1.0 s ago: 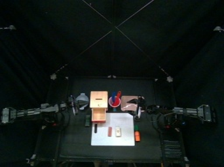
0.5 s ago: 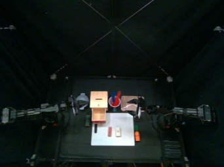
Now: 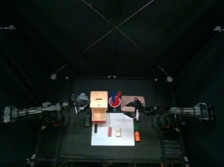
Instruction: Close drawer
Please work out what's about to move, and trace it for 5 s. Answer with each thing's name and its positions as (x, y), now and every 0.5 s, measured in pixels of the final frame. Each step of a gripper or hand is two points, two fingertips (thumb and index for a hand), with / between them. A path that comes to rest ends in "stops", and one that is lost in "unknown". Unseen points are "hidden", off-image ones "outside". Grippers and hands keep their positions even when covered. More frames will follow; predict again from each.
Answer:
wooden drawer with red front: (99, 115) (99, 115) (99, 115) (99, 115) (99, 115) (99, 115) (99, 115) (99, 115) (98, 112) (99, 106) (99, 103)
hand on the left: outside outside outside (69, 166)/(72, 162) (72, 165)/(75, 160) (74, 165)/(78, 158) (74, 165)/(79, 159) stops
robot's left gripper: (90, 102)/(90, 102) (91, 100)/(92, 103) (92, 94)/(94, 98) (96, 86)/(98, 89) (100, 83)/(102, 86) (102, 86)/(103, 90) stops
robot's right gripper: (124, 115)/(125, 108) (125, 112)/(125, 112) (122, 116)/(122, 115) (116, 123)/(116, 122) (110, 129)/(110, 128) (105, 133)/(105, 132) (100, 130)/(100, 129) (98, 127)/(98, 126) (98, 122)/(98, 121) (98, 114)/(98, 113) (99, 112)/(99, 111)

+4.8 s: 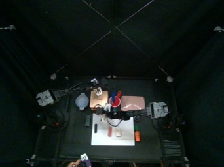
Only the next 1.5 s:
robot's left gripper: (102, 87)/(104, 91) (103, 85)/(105, 88) (104, 89)/(106, 93) (100, 103)/(101, 107)
robot's right gripper: (99, 111)/(99, 111) (98, 119)/(99, 118) (108, 120)/(108, 119) (119, 117)/(119, 116)

